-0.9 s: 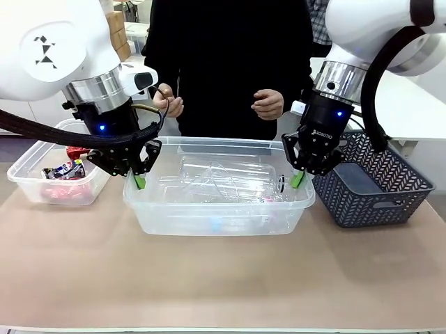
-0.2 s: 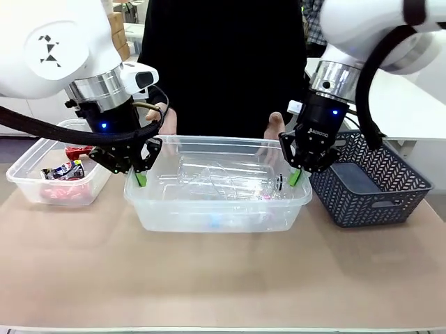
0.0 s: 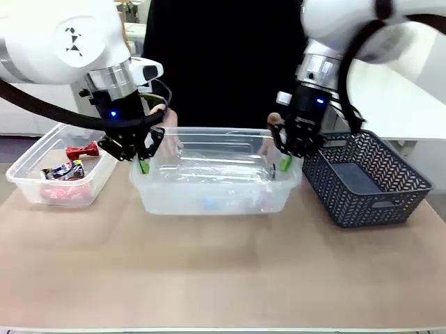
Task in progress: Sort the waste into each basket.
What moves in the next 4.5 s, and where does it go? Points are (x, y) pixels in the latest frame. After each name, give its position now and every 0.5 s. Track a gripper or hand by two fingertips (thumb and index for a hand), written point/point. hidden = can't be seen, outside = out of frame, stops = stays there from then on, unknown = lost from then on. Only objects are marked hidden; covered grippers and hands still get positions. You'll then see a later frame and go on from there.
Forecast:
clear plastic bin with plastic waste: (216, 171) (215, 177) (215, 174) (215, 173) (217, 172) (217, 171) (215, 169) (214, 164) (202, 155) (158, 161)
hand on the left: (150, 115)/(172, 150) (162, 136)/(174, 170) (160, 131)/(173, 167) (159, 130)/(173, 165) (160, 132)/(173, 164) (161, 134)/(172, 163) (161, 132)/(172, 161) (163, 127)/(170, 155) (171, 116)/(162, 138) (177, 117)/(167, 129)
hand on the right: (272, 118)/(263, 150) (270, 134)/(261, 164) (269, 134)/(263, 163) (269, 132)/(263, 162) (267, 133)/(266, 161) (265, 133)/(266, 160) (265, 132)/(266, 159) (265, 130)/(267, 155) (254, 133)/(253, 157) (190, 167)/(182, 188)
robot's left gripper: (146, 170)/(144, 170) (154, 176)/(152, 176) (152, 173)/(150, 173) (162, 170)/(139, 173) (167, 144)/(134, 148) (163, 131)/(128, 139) (163, 130)/(129, 138) (159, 125)/(125, 133) (62, 56)/(66, 94) (48, 47)/(62, 90)
robot's right gripper: (286, 170)/(284, 170) (277, 172)/(275, 172) (278, 172)/(276, 172) (286, 172)/(270, 170) (294, 150)/(276, 141) (307, 137)/(284, 122) (305, 135)/(284, 120) (309, 134)/(289, 116) (403, 103)/(412, 59) (404, 103)/(415, 60)

